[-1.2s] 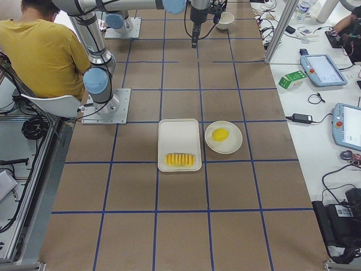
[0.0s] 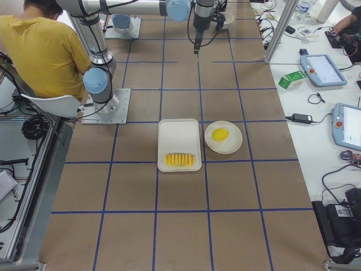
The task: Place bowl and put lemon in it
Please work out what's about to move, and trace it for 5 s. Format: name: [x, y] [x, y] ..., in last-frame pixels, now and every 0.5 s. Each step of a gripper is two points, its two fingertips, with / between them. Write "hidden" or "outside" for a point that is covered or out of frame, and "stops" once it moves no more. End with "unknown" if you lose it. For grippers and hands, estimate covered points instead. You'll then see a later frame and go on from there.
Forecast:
white bowl: [224, 20] [224, 20] [224, 20] [223, 21] [222, 21] [221, 24] [220, 27] [219, 29] hidden hidden [201, 55]
yellow lemon: [220, 134] [220, 134] [220, 134] [220, 134] [220, 134] [219, 132] [217, 128] [217, 118] [217, 98] [216, 81] [214, 64]
left gripper: [196, 54]/[196, 51] [210, 85]/[209, 81] [224, 115]/[222, 111] [227, 129]/[225, 124] [228, 139]/[225, 133] [226, 138]/[224, 131] [224, 135]/[222, 128] [223, 124]/[221, 118] [222, 103]/[220, 97] [220, 86]/[219, 80] [217, 69]/[217, 63]
right gripper: [218, 19]/[218, 16] [219, 20]/[219, 17] [220, 21]/[220, 18] [220, 20]/[220, 17] [219, 19]/[220, 16] [219, 21]/[219, 19] [218, 24]/[218, 22] [213, 30]/[214, 28] [204, 41]/[204, 39] [201, 46]/[201, 44] [198, 50]/[199, 48]

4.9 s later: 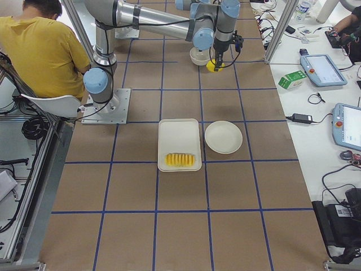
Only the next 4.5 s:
yellow lemon: [214, 66] [212, 54] [211, 50] [207, 50] [202, 52] [201, 54] stops
left gripper: [217, 71]/[217, 64] [214, 58]/[214, 53] [211, 54]/[212, 49] [207, 54]/[207, 49] [203, 56]/[204, 51] [202, 59]/[203, 53] [202, 58]/[202, 53] [203, 55]/[203, 51] [200, 53]/[201, 48] [196, 50]/[196, 46]
right gripper: [198, 51]/[199, 49] [201, 36]/[202, 34] [208, 27]/[208, 24] [213, 21]/[213, 18] stops

